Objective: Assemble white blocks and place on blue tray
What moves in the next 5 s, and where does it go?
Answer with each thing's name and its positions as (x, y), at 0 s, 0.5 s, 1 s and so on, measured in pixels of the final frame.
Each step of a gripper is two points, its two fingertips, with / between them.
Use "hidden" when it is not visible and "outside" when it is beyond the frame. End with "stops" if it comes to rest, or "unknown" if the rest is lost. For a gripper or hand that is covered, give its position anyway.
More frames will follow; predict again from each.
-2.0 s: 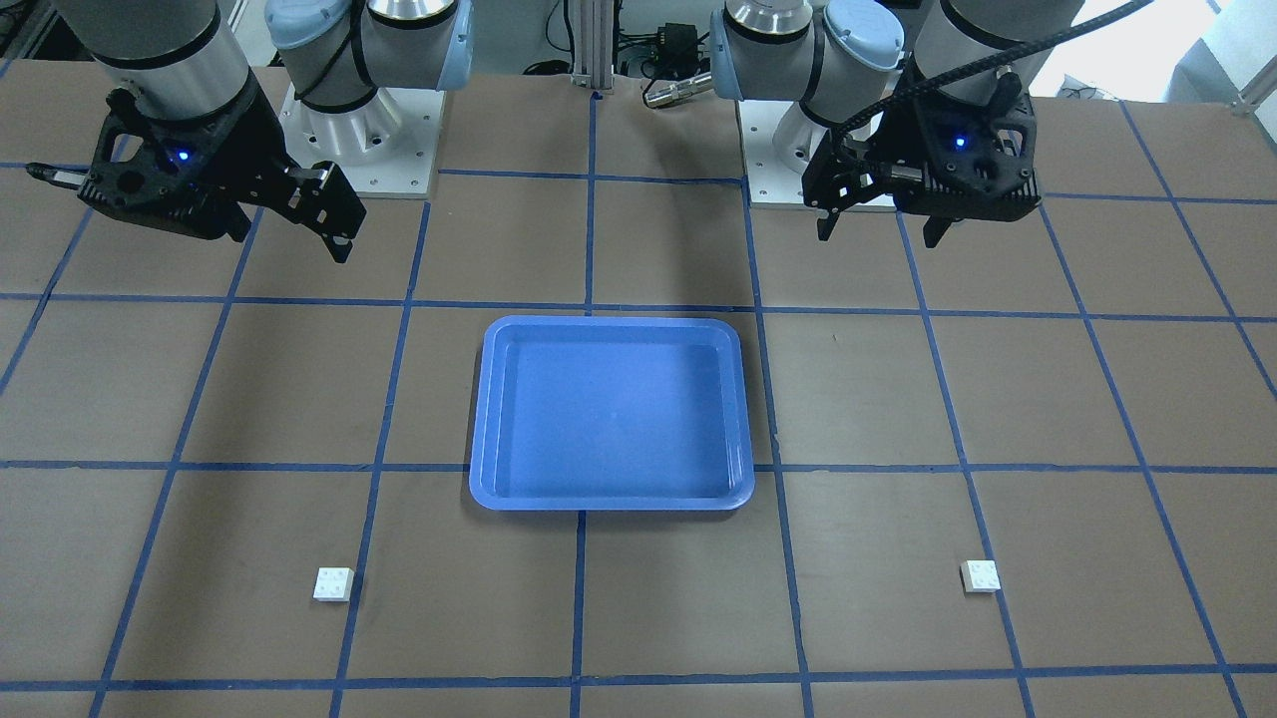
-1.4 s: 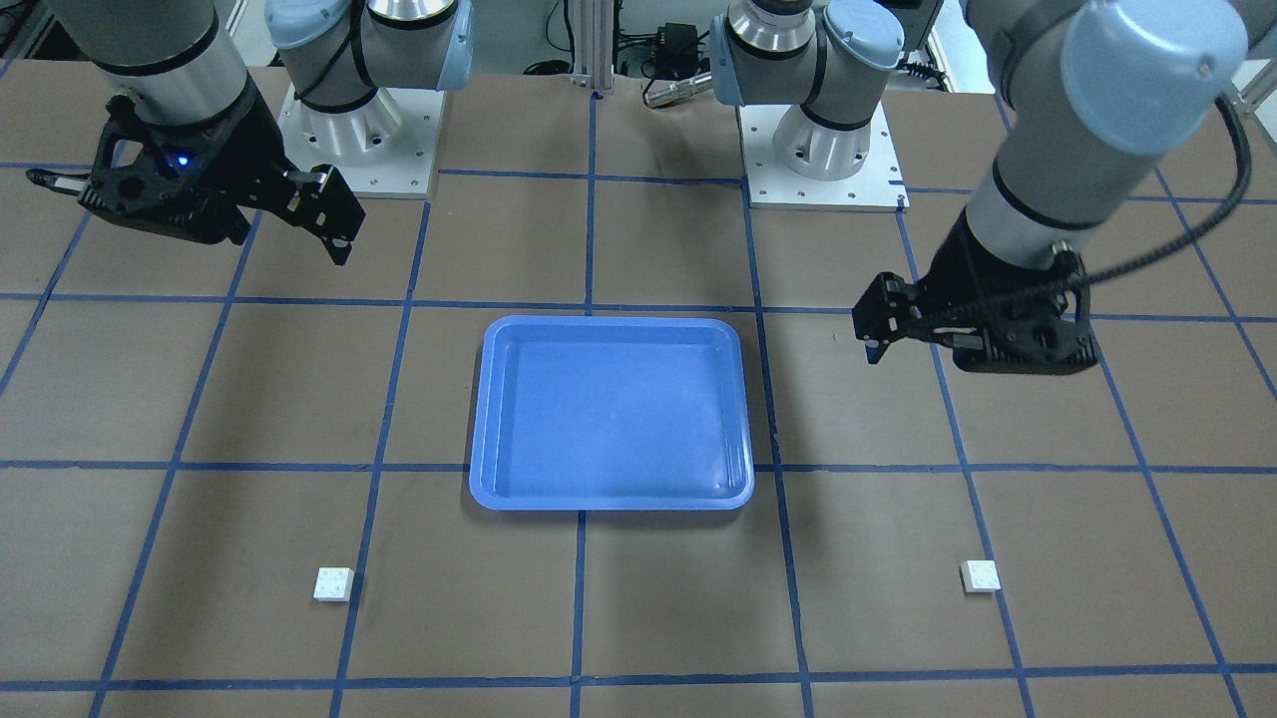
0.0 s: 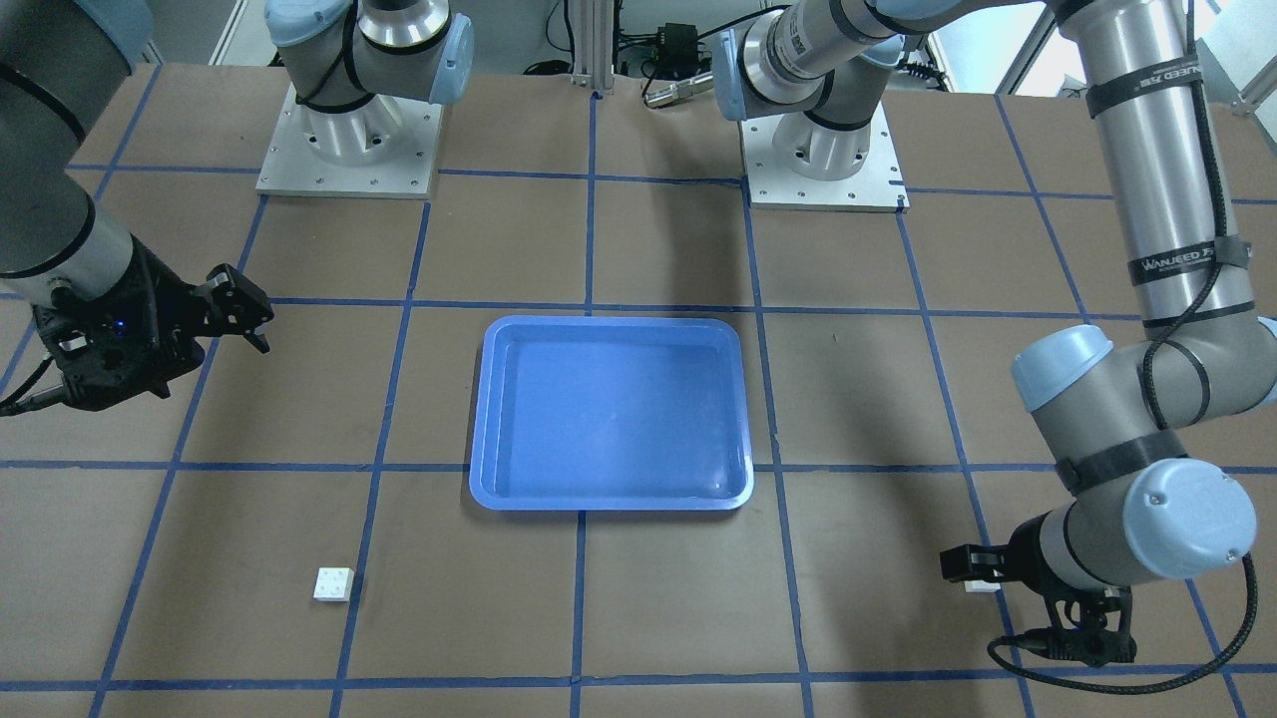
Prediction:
white block: (980, 576) (980, 576) (980, 576) (980, 576) (954, 559) (870, 502) (787, 445) (720, 399) hidden hidden hidden
robot's left gripper: (1030, 574)/(952, 572) (1011, 573)/(944, 571) (1003, 571)/(948, 569) (992, 570)/(960, 569) (997, 568)/(969, 567) (957, 508)/(928, 507) (829, 425)/(799, 423) (725, 402)/(696, 401) (664, 402)/(636, 403) (650, 404)/(624, 406) (645, 403)/(619, 404)
robot's right gripper: (264, 348)/(174, 391) (229, 374)/(155, 438) (222, 427)/(171, 508) (239, 459)/(202, 542) (250, 460)/(215, 542) (247, 496)/(213, 578) (254, 518)/(230, 601) (283, 525)/(265, 606) (303, 539)/(286, 619) (333, 542)/(322, 620) (339, 544)/(329, 618)

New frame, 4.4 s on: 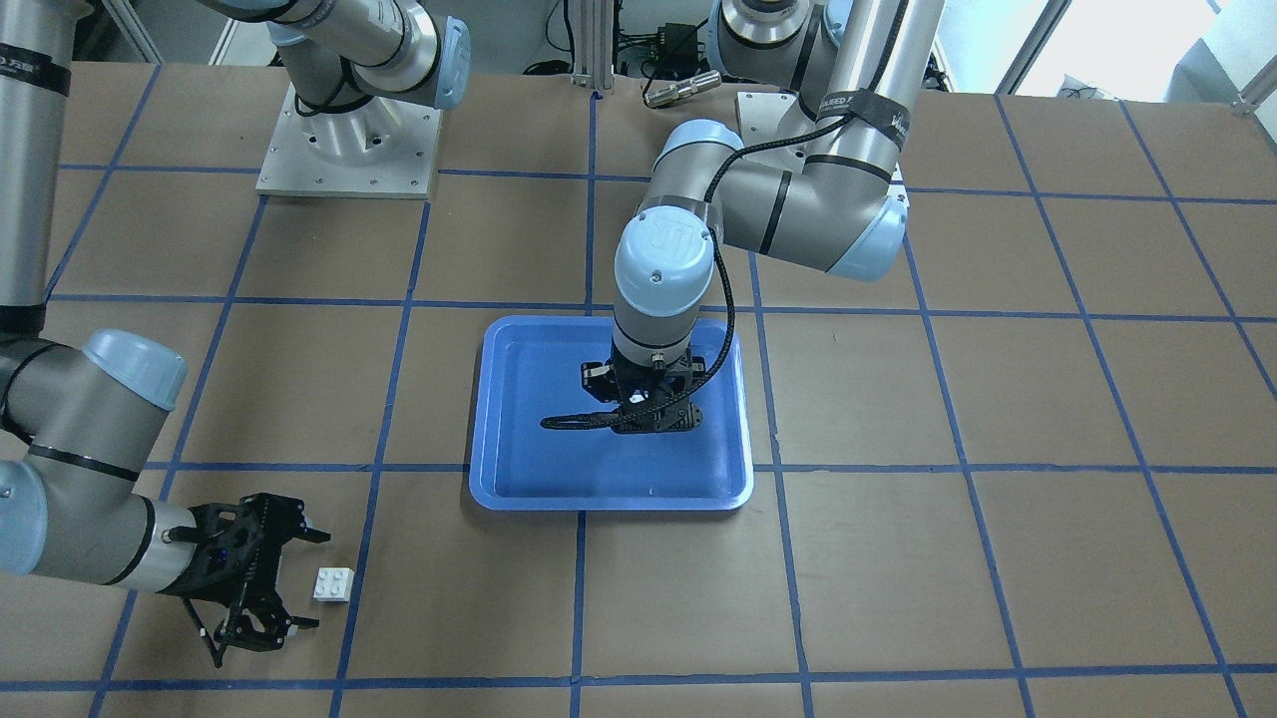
white block: (333, 584) (333, 584) (333, 584) (334, 580) (331, 571) (317, 552) (344, 478) (417, 409) (487, 405) (543, 412) (574, 421)
robot's left gripper: (651, 404)/(624, 406) (646, 403)/(620, 405) (640, 401)/(614, 403) (647, 399)/(601, 403) (692, 425)/(638, 430) (710, 429)/(661, 434) (681, 418)/(675, 418) (668, 409)/(668, 409) (659, 408)/(659, 408) stops
robot's right gripper: (327, 542)/(314, 620) (339, 543)/(329, 618) (337, 543)/(327, 613) (339, 543)/(328, 609) (338, 559)/(332, 593) (321, 551)/(314, 585) (344, 464)/(336, 497) (425, 387)/(417, 415) (488, 378)/(483, 404) (546, 411)/(543, 436) (576, 414)/(575, 438)

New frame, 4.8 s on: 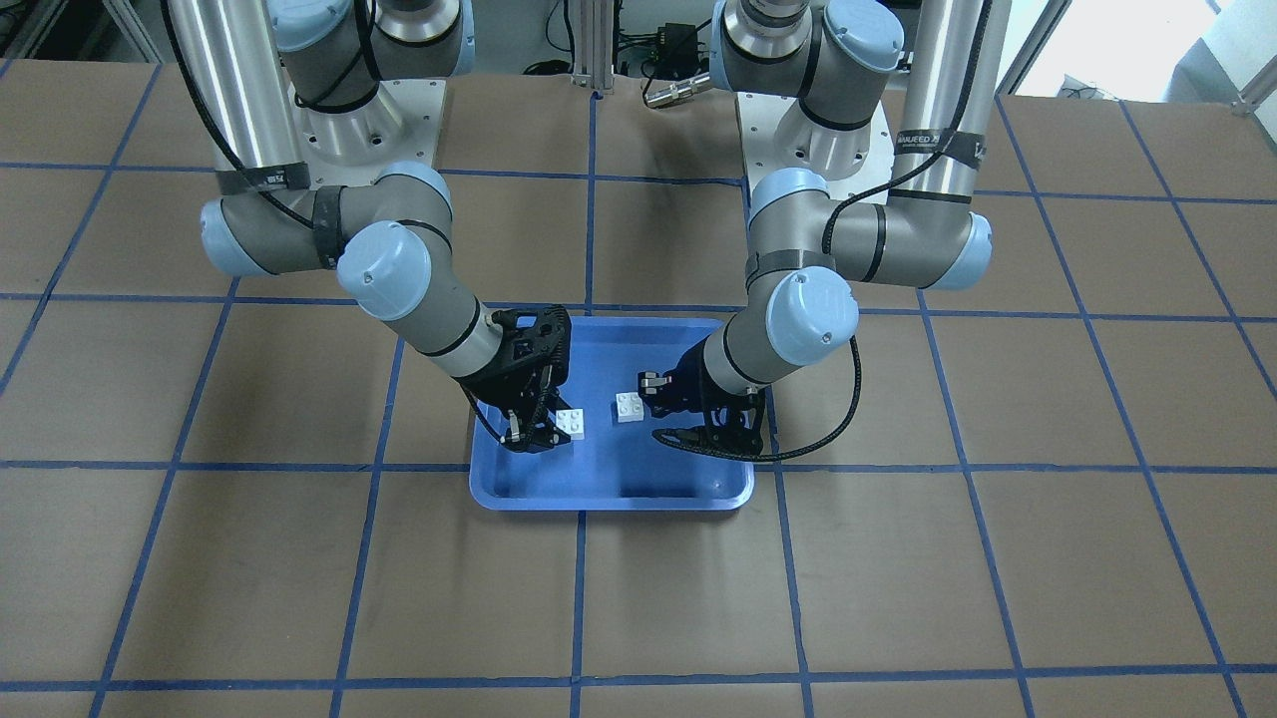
white block: (569, 423) (584, 418) (593, 413) (600, 409) stops
robot's left gripper: (654, 410)/(654, 410) (653, 409)/(653, 409) (653, 409)/(653, 409) (653, 408)/(652, 408) (653, 409)/(653, 409) (651, 408)/(651, 408) (651, 407)/(651, 407) (649, 407)/(649, 407) (647, 406)/(647, 406) (649, 407)/(648, 407) (678, 420)/(678, 420)
robot's right gripper: (567, 415)/(565, 440) (584, 410)/(584, 434) (593, 403)/(593, 427) (597, 398)/(596, 423) (602, 394)/(601, 418) (603, 391)/(601, 419) (595, 373)/(581, 434) (544, 354)/(509, 417) (421, 350)/(355, 410) (348, 325)/(252, 349) (313, 308)/(211, 298)

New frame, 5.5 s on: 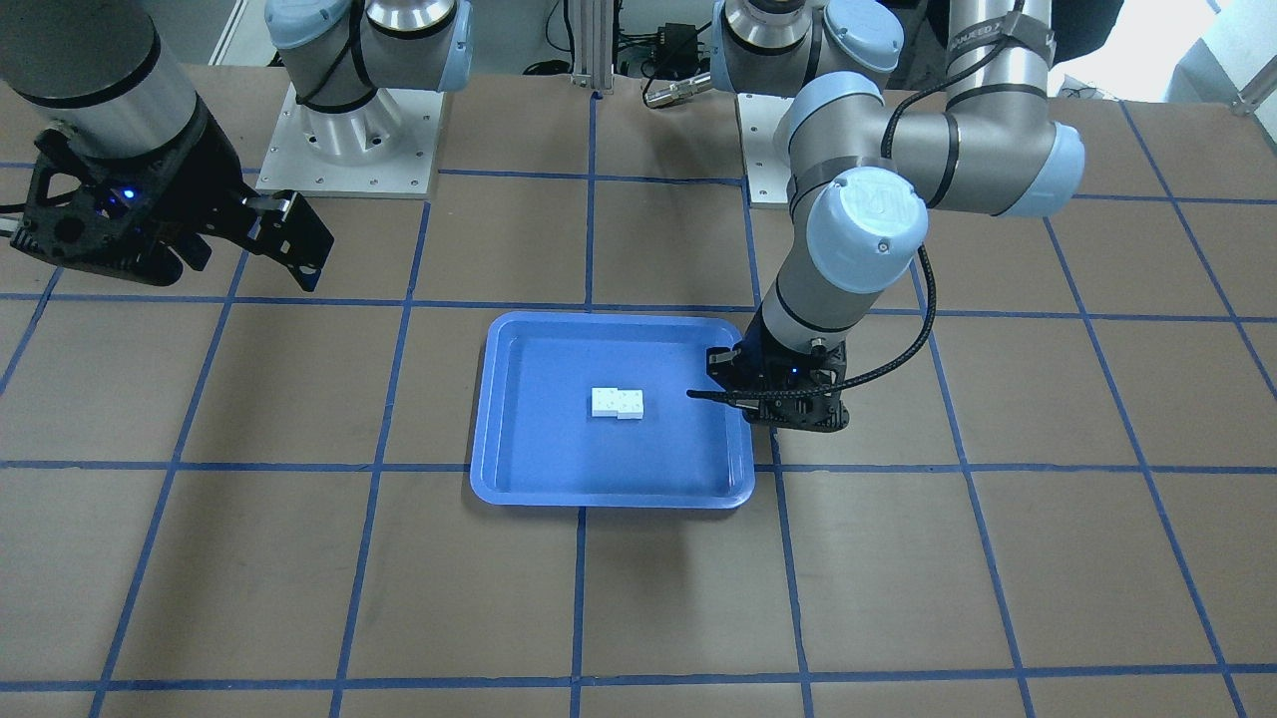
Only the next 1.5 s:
robot's left gripper: (746, 402)/(745, 402) (804, 349)/(794, 348) (876, 292)/(801, 283) (929, 254)/(833, 246)

